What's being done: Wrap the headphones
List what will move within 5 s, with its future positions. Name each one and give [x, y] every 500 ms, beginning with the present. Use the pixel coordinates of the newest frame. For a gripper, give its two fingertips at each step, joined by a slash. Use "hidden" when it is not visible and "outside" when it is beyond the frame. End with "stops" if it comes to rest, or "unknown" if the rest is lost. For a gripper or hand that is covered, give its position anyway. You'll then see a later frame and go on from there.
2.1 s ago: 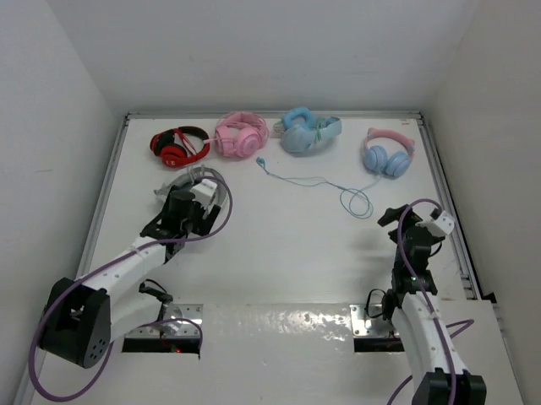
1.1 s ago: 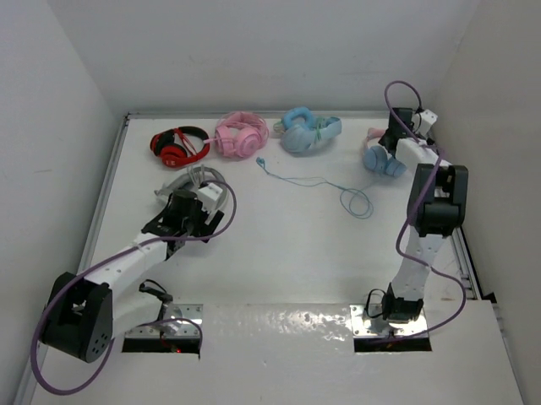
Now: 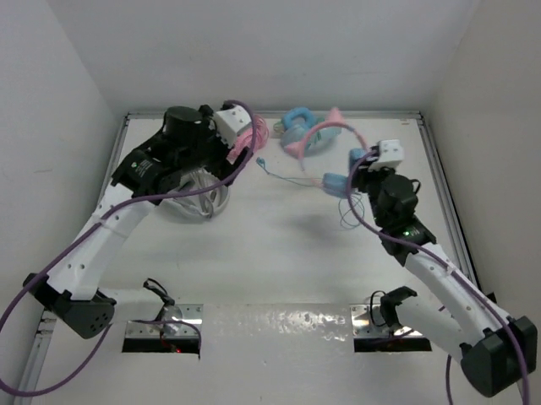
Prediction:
pink and blue cat-ear headphones with cable: [333, 156] [255, 206] [243, 191] [230, 173] [222, 153] [221, 154] [222, 159] [237, 194] [243, 195] [240, 189] [230, 175]
robot's left gripper: [217, 137]/[243, 164] [211, 164]/[236, 185] [222, 176]/[225, 178] [192, 163]/[195, 164] [190, 130]/[193, 132] [192, 135]/[195, 136] [192, 134]/[196, 135] [214, 178]/[217, 180] [226, 179]/[228, 182] [218, 180]/[220, 183] [198, 159]/[201, 161]
robot's right gripper: [356, 160]/[371, 159] [274, 194]/[284, 184] [274, 184]/[285, 174] [278, 190]/[305, 160] [296, 227]/[312, 200] [277, 202]/[296, 179] [284, 194]/[284, 193] [311, 139]/[312, 138] [306, 122]/[307, 121] [333, 90]/[335, 89] [331, 147]/[333, 146]

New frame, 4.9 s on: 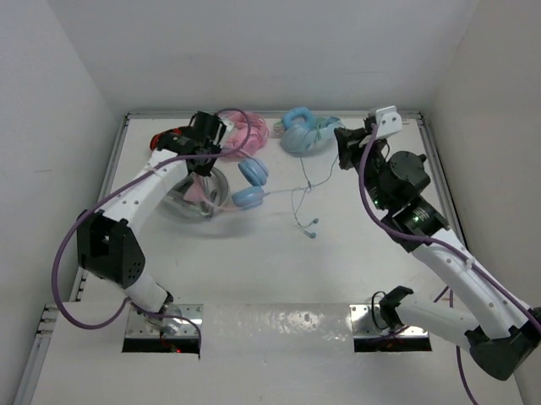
pink and blue cat-ear headphones with cable: [230, 179] [231, 164] [225, 142] [223, 114] [226, 116] [236, 111] [228, 113] [233, 150] [239, 167] [244, 176] [260, 201]
robot's left gripper: [200, 168]/[203, 169] [202, 148]/[205, 149] [186, 107]/[190, 108] [180, 98]/[184, 99] [187, 102]/[191, 103] [199, 103]/[203, 103] [194, 124]/[197, 123] [205, 148]/[209, 149] [201, 149]/[204, 150] [214, 155]/[217, 156] [241, 170]/[243, 173]
robot's right gripper: [337, 127]/[338, 127] [329, 181]/[330, 181] [308, 222]/[330, 201] [287, 198]/[303, 173] [275, 174]/[287, 162] [260, 205]/[261, 205] [191, 266]/[191, 265] [176, 215]/[176, 214] [243, 142]/[244, 141] [285, 119]/[286, 118] [314, 97]/[314, 96]

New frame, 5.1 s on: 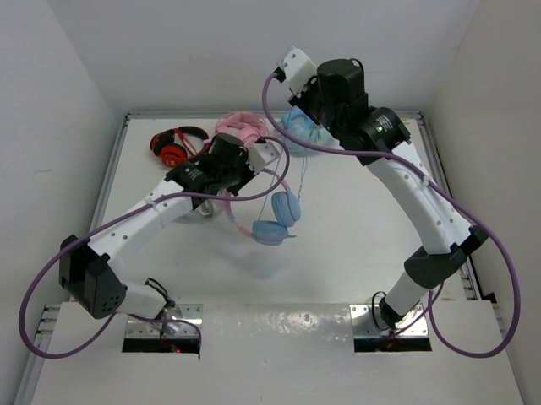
pink and blue cat-ear headphones with cable: [264, 207] [266, 218] [268, 217] [275, 196] [277, 200] [273, 183] [262, 154] [246, 121] [234, 132] [258, 186] [274, 198]
robot's left gripper: [243, 175]/[245, 178] [255, 185]/[256, 189] [256, 181]/[258, 185] [254, 165]/[257, 167] [265, 170]/[267, 173] [264, 153]/[266, 156] [238, 126]/[241, 128] [215, 116]/[219, 116] [188, 121]/[191, 121] [222, 163]/[224, 166] [243, 167]/[246, 169]
robot's right gripper: [313, 93]/[314, 92] [336, 95]/[336, 94] [314, 105]/[315, 105] [292, 131]/[292, 130] [295, 131]/[296, 130] [287, 172]/[287, 172] [283, 186]/[283, 185] [256, 221]/[257, 220] [238, 230]/[239, 229] [271, 198]/[272, 197] [308, 166]/[309, 166]

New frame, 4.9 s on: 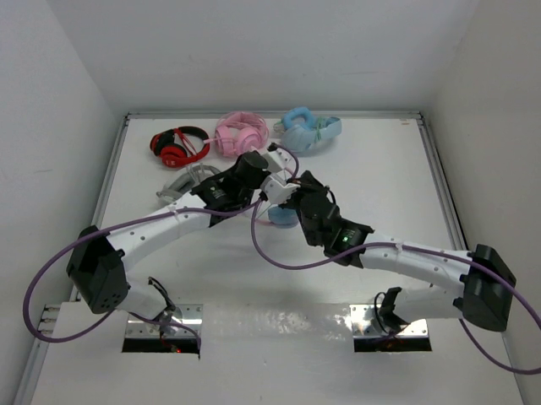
pink and blue cat-ear headphones with cable: [272, 196] [281, 207] [283, 208] [273, 227] [277, 210] [279, 197] [284, 176] [277, 139] [254, 114] [252, 122] [247, 151]
robot's left gripper: [242, 167]/[244, 170] [259, 176]/[261, 179] [262, 179]/[264, 182] [260, 195]/[262, 199] [262, 171]/[264, 175] [261, 160]/[264, 164] [257, 143]/[261, 145] [244, 122]/[248, 123] [212, 100]/[217, 101] [214, 113]/[218, 114] [209, 138]/[212, 139]
robot's right gripper: [306, 170]/[307, 169] [299, 163]/[300, 162] [299, 160]/[300, 160] [310, 160]/[313, 157] [299, 180]/[304, 174] [288, 198]/[303, 184] [295, 200]/[295, 200] [289, 216]/[290, 216] [255, 235]/[255, 234] [230, 248]/[230, 247] [243, 229]/[244, 228]

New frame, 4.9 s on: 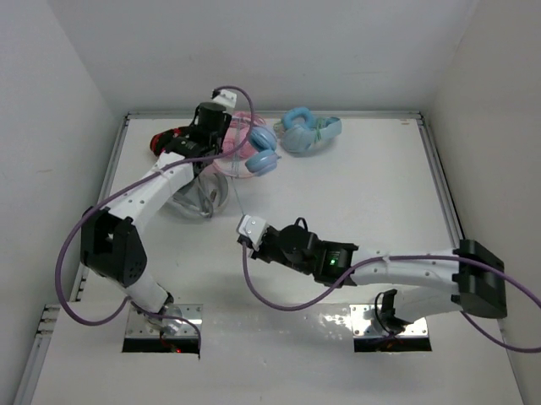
pink and blue cat-ear headphones with cable: [244, 146] [266, 192] [273, 203] [273, 213] [271, 219] [274, 218] [279, 191] [276, 189] [270, 187] stops
robot's left gripper: [206, 132]/[209, 134] [242, 165]/[244, 167] [255, 178]/[257, 180] [258, 184]/[260, 187] [259, 187]/[261, 190] [262, 184]/[264, 188] [255, 167]/[258, 169] [251, 168]/[254, 170] [249, 167]/[252, 170] [245, 165]/[249, 167] [246, 164]/[250, 166]
robot's right gripper: [241, 237]/[241, 236] [296, 163]/[296, 162] [297, 158]/[297, 157] [291, 165]/[292, 165] [301, 184]/[314, 170] [304, 228]/[326, 208] [321, 232]/[348, 225] [317, 173]/[346, 158] [293, 185]/[317, 168] [288, 184]/[311, 169] [288, 181]/[313, 164]

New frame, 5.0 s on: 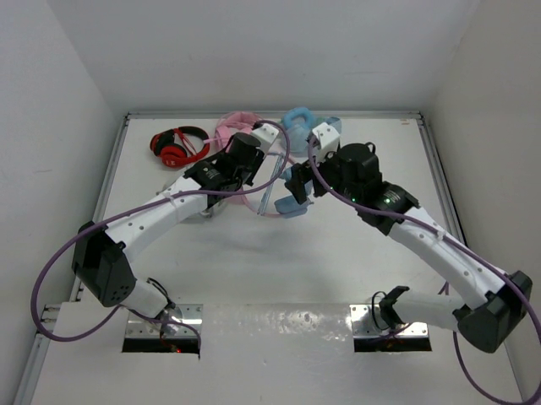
pink and blue cat-ear headphones with cable: [270, 184] [285, 178] [303, 170] [351, 141] [377, 135] [391, 139] [393, 143] stops
robot's left gripper: [247, 164]/[250, 166] [247, 167]/[250, 169] [243, 153]/[272, 170] [200, 141]/[232, 153] [204, 150]/[234, 164] [206, 153]/[235, 166] [207, 153]/[236, 166] [208, 153]/[237, 167] [192, 169]/[221, 183] [161, 206]/[191, 218] [155, 208]/[186, 216]
robot's right gripper: [287, 182]/[312, 164] [292, 181]/[301, 175] [319, 170]/[333, 165] [366, 151]/[380, 152] [390, 144]/[401, 150] [400, 150]/[409, 158] [399, 150]/[412, 162] [405, 138]/[427, 156] [394, 172]/[419, 189] [381, 216]/[404, 232] [388, 212]/[411, 228]

